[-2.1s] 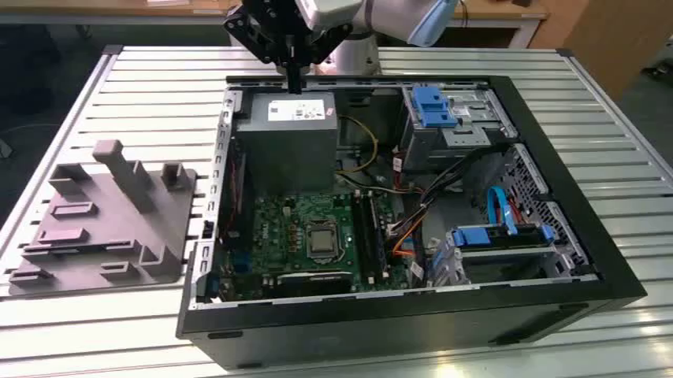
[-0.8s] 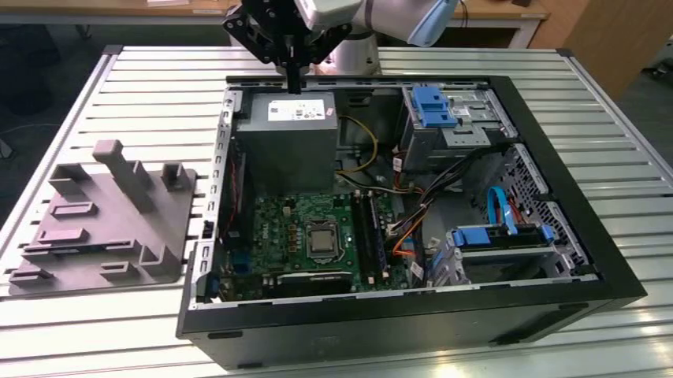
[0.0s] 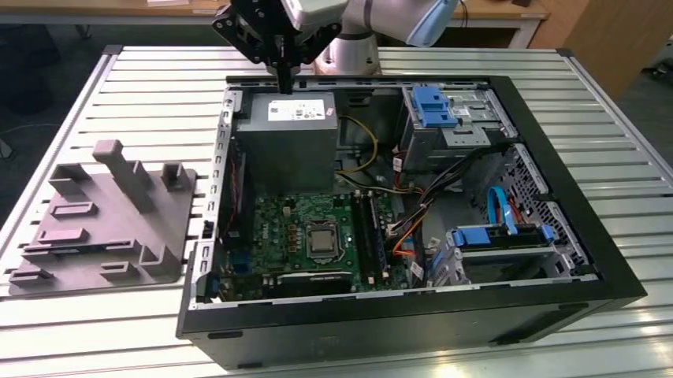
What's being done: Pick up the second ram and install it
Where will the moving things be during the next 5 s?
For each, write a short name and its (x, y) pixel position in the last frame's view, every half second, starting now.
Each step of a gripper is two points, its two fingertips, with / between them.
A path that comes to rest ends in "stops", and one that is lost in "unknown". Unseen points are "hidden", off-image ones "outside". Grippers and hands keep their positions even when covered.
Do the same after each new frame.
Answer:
gripper: (288, 95)/(288, 95) (282, 95)/(282, 95) (274, 96)/(274, 96) (265, 96)/(265, 96) (256, 96)/(256, 96) (247, 96)/(247, 96) (239, 97)/(238, 97) (229, 97)/(229, 97) (221, 97)/(220, 97) (212, 97)/(212, 97) (203, 98)/(203, 98)

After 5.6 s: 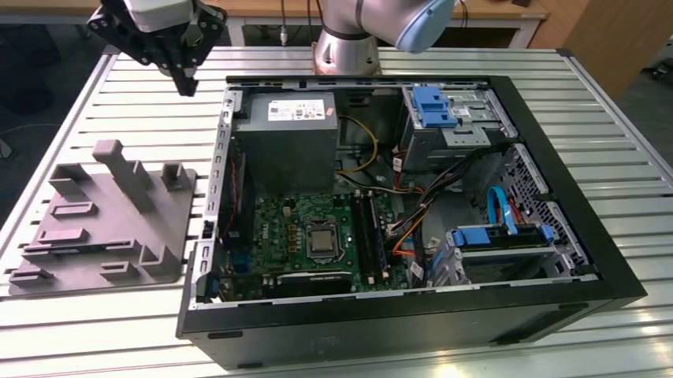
gripper: (193, 98)/(193, 98) (184, 98)/(184, 98) (176, 99)/(176, 99) (167, 99)/(166, 99) (155, 100)/(155, 100) (142, 101)/(142, 101) (129, 102)/(129, 102) (117, 103)/(116, 103) (105, 104)/(105, 104) (93, 105)/(93, 105) (82, 106)/(82, 106)

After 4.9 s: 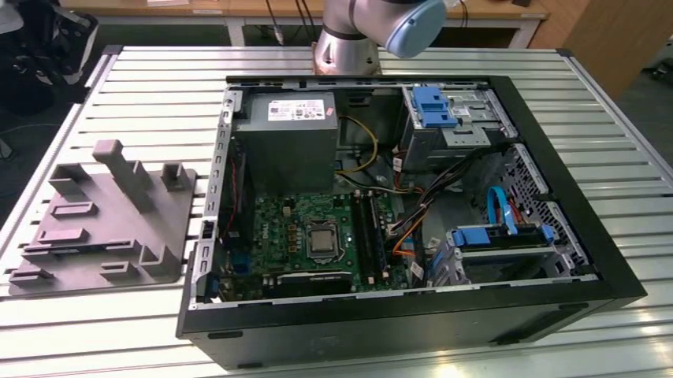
gripper: (84, 106)/(84, 106) (75, 107)/(75, 107) (65, 108)/(65, 108) (60, 113)/(60, 113) (59, 118)/(59, 118) (59, 123)/(59, 123) (59, 129)/(59, 129) (58, 137)/(58, 137) (57, 146)/(57, 146) (56, 155)/(56, 155) (55, 165)/(55, 165)

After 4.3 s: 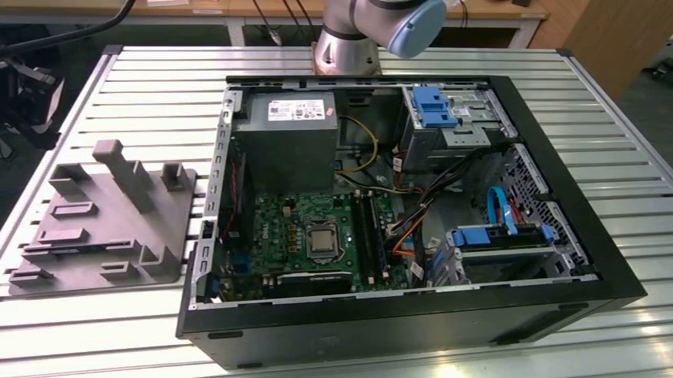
gripper: (56, 151)/(56, 151) (55, 161)/(55, 161) (55, 170)/(55, 170) (55, 179)/(55, 179) (57, 186)/(57, 186) stops

